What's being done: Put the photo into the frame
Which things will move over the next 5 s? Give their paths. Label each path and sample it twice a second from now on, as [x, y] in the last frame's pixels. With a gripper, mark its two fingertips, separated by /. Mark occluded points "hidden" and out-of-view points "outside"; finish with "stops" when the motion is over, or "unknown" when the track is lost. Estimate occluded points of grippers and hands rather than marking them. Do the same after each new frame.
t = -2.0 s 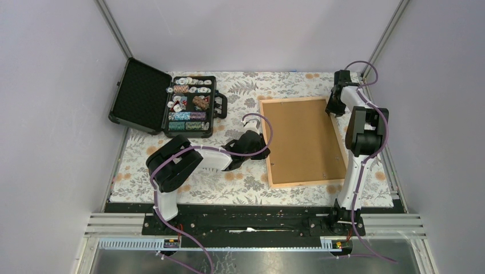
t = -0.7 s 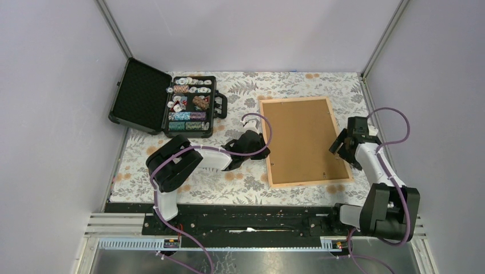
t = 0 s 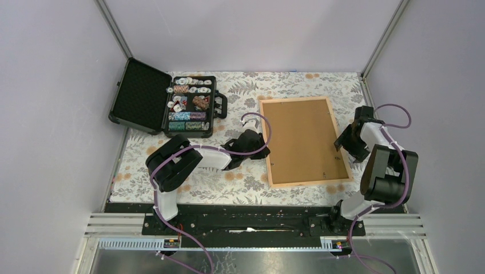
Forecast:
robot's right gripper: [339, 151]/[354, 161] [339, 156]/[350, 163] [337, 156]/[348, 164] [338, 158]/[348, 164] [335, 158]/[348, 165] [335, 162]/[347, 167] [334, 158]/[347, 164] [334, 158]/[347, 163] [336, 160]/[346, 164] [341, 161]/[346, 163] [336, 160]/[346, 164]

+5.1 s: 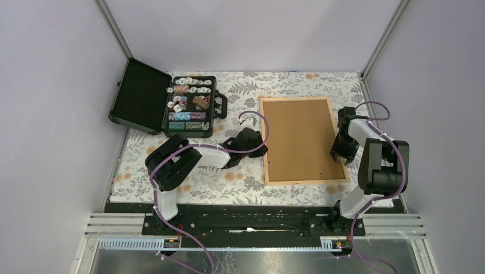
robot's right gripper: [336, 161]/[346, 164] [340, 162]/[346, 164] [339, 162]/[349, 165] [334, 149]/[352, 151] [338, 161]/[349, 158] [339, 161]/[348, 158] [342, 157]/[345, 156] [340, 154]/[357, 153] [337, 152]/[352, 155] [338, 156]/[352, 160] [337, 154]/[348, 159]

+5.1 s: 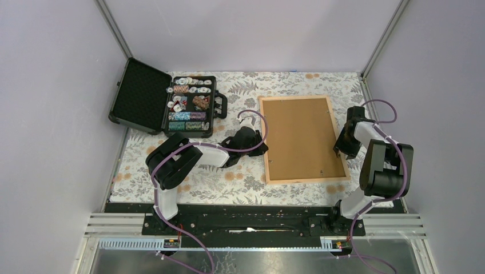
wooden picture frame with photo: [300, 138] [300, 138] [300, 138] [304, 145] [309, 153] [310, 155] [311, 155] [308, 154] [296, 148] stops
robot's left gripper: [263, 148]/[266, 147] [263, 148]/[266, 147] [263, 148]/[266, 148] [262, 150]/[271, 150] [304, 196]/[314, 199] [281, 180]/[297, 186] [255, 141]/[272, 147] [256, 139]/[273, 143] [232, 136]/[251, 137] [232, 142]/[249, 140] [236, 142]/[251, 140]
robot's right gripper: [338, 154]/[347, 158] [340, 154]/[347, 158] [335, 147]/[350, 154] [324, 128]/[336, 134] [311, 114]/[323, 119] [286, 98]/[300, 102] [356, 137]/[370, 153] [352, 146]/[362, 163] [334, 135]/[346, 148] [338, 141]/[352, 155] [337, 141]/[350, 155]

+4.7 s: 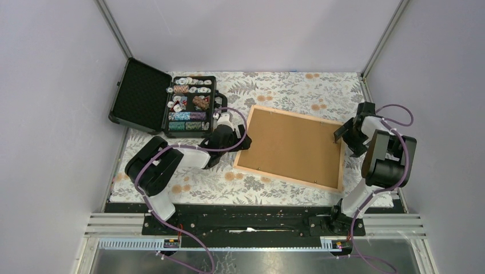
robot's left gripper: [235, 142]/[251, 140] [236, 142]/[251, 140] [237, 142]/[252, 141] [237, 142]/[252, 141] [237, 142]/[252, 141] [237, 142]/[252, 141] [233, 140]/[250, 139] [227, 150]/[241, 152] [232, 163]/[244, 169] [251, 172]/[263, 183] [272, 166]/[284, 183]
robot's right gripper: [337, 141]/[351, 155] [337, 141]/[350, 154] [337, 143]/[348, 153] [339, 145]/[347, 151] [341, 145]/[347, 149] [341, 145]/[347, 149] [338, 136]/[356, 146] [304, 144]/[320, 152] [320, 150]/[338, 164] [339, 158]/[352, 172] [339, 160]/[344, 166]

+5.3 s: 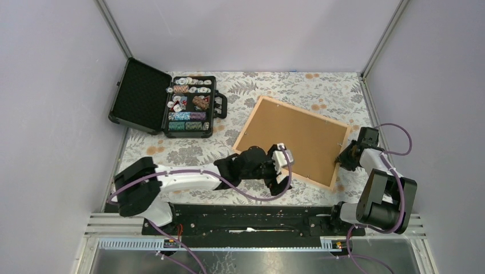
wooden picture frame with photo: [294, 139] [295, 136] [294, 134] [294, 133] [295, 136] [301, 122] [294, 125] [291, 143] [290, 147] [286, 144] [293, 145]
robot's left gripper: [285, 166]/[292, 187] [295, 166]/[298, 189] [301, 160]/[302, 177] [300, 157]/[300, 160] [304, 156]/[304, 159] [298, 137]/[301, 143] [266, 108]/[269, 109] [264, 123]/[266, 121] [251, 131]/[252, 128] [252, 132]/[253, 130] [264, 141]/[264, 139]
robot's right gripper: [337, 161]/[340, 164] [335, 160]/[338, 162] [336, 155]/[339, 158] [335, 152]/[338, 155] [336, 116]/[352, 128] [353, 68]/[373, 74] [347, 73]/[365, 82] [341, 83]/[357, 93] [337, 88]/[352, 99] [332, 92]/[347, 102] [331, 95]/[346, 104]

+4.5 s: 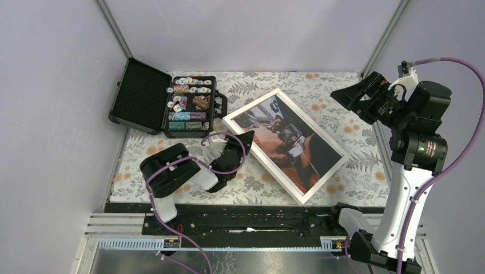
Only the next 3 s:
wooden picture frame with photo: [286, 144] [294, 145] [302, 147] [309, 149] stops
robot's left gripper: [252, 133]/[253, 130] [265, 141]/[266, 139] [273, 142]/[275, 138] [276, 151]/[283, 140] [258, 162]/[269, 145] [220, 118]/[237, 113] [128, 89]/[138, 96]
robot's right gripper: [332, 93]/[347, 102] [331, 95]/[346, 104] [330, 96]/[345, 106] [331, 95]/[345, 105] [332, 104]/[348, 113] [338, 111]/[361, 117] [341, 110]/[365, 113]

